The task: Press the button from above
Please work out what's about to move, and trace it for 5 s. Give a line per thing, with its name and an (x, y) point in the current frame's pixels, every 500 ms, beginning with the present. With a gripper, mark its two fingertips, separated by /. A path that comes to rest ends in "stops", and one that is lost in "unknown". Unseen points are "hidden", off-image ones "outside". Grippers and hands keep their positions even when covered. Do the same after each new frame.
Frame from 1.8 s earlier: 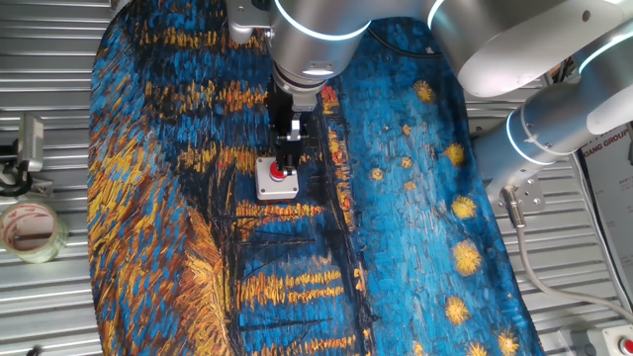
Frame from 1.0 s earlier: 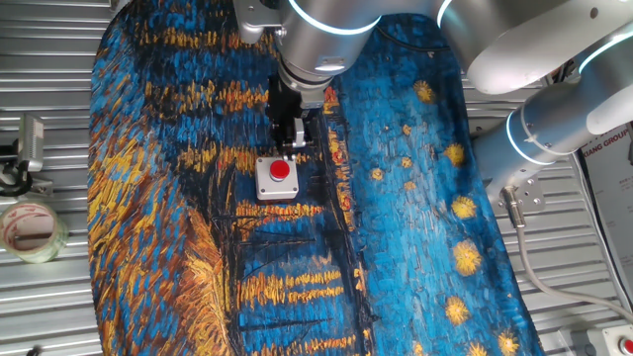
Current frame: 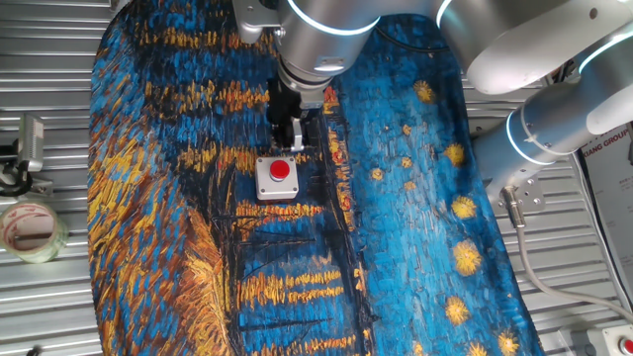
gripper: (276, 141)/(276, 141) (276, 141)/(276, 141) (277, 141)/(277, 141) (289, 142)/(289, 142) (289, 145)/(289, 145) (289, 150)/(289, 150) (287, 151)/(287, 151) (284, 154)/(284, 154) (283, 158)/(283, 158) stops

